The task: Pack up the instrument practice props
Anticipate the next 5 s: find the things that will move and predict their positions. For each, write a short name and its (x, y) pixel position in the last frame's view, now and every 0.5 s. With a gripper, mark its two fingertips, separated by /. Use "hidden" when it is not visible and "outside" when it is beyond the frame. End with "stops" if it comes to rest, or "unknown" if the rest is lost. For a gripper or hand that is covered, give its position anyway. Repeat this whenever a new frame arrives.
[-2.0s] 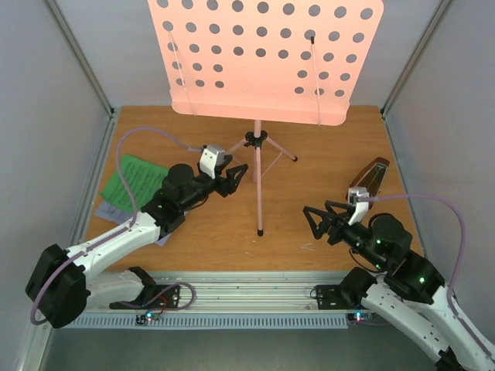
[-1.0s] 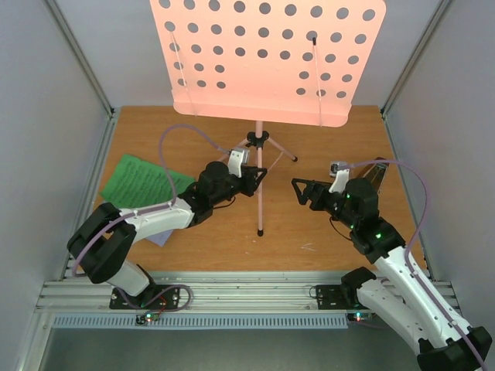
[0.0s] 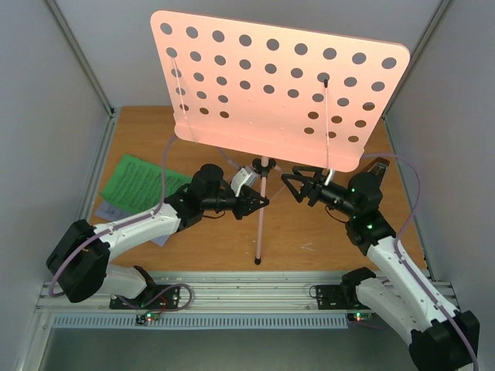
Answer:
robot's left gripper: (267, 200)/(269, 202) (263, 201)/(265, 204) (258, 198)/(264, 205) (259, 201)/(263, 205) (261, 202)/(263, 204) (261, 201)/(263, 204) (264, 197)/(265, 199) (261, 200)/(263, 202) (259, 202)/(261, 205) (258, 200)/(260, 203) (257, 197)/(259, 200)
robot's right gripper: (282, 179)/(295, 164) (272, 170)/(281, 156) (264, 169)/(271, 151) (260, 161)/(264, 147) (258, 157)/(259, 150) (259, 159)/(261, 152) (263, 159)/(265, 153) (261, 161)/(264, 156) (258, 169)/(262, 157) (253, 162)/(258, 147) (252, 152)/(254, 147)

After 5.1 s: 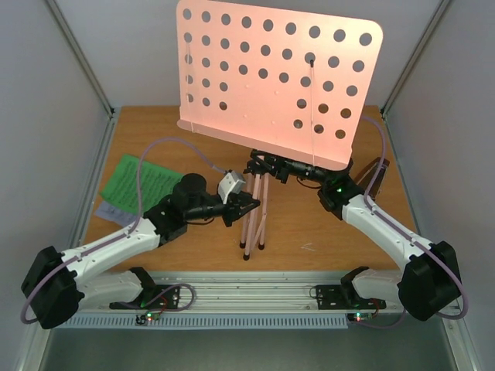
pink perforated music stand: (271, 110) (316, 109) (303, 133) (298, 152) (292, 171) (278, 168) (266, 165) stops
robot's left gripper: (256, 197)/(258, 200) (252, 191)/(254, 194) (239, 202)/(242, 205) (239, 206)/(242, 208) (247, 209)/(249, 211) (245, 208)/(247, 210) (236, 198)/(239, 199) (232, 190)/(249, 195) (217, 195)/(241, 202) (210, 223)/(235, 230) (213, 231)/(238, 240)
robot's right gripper: (252, 154)/(253, 149) (270, 144)/(273, 142) (266, 162)/(269, 161) (263, 169)/(265, 169) (269, 185)/(275, 185) (266, 188)/(275, 188) (277, 194)/(291, 192) (292, 187)/(312, 182) (295, 198)/(319, 189) (288, 209)/(312, 197) (278, 215)/(299, 204)

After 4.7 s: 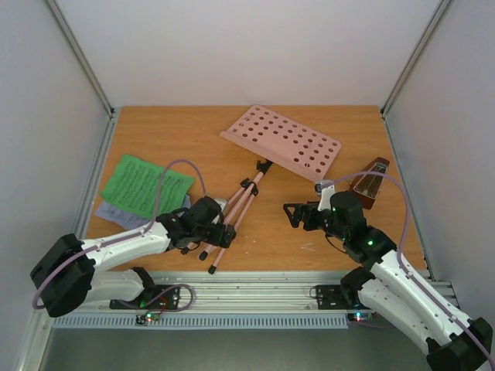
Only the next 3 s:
robot's left gripper: (212, 227)/(235, 235) (211, 231)/(237, 241) (205, 234)/(233, 242) (209, 240)/(236, 249) (218, 243)/(229, 247) (214, 235)/(240, 248) (179, 181)/(208, 184)
robot's right gripper: (285, 210)/(308, 199) (276, 217)/(297, 205) (276, 216)/(298, 205) (277, 215)/(299, 205) (277, 215)/(300, 205) (282, 217)/(306, 206) (313, 195)/(341, 188)

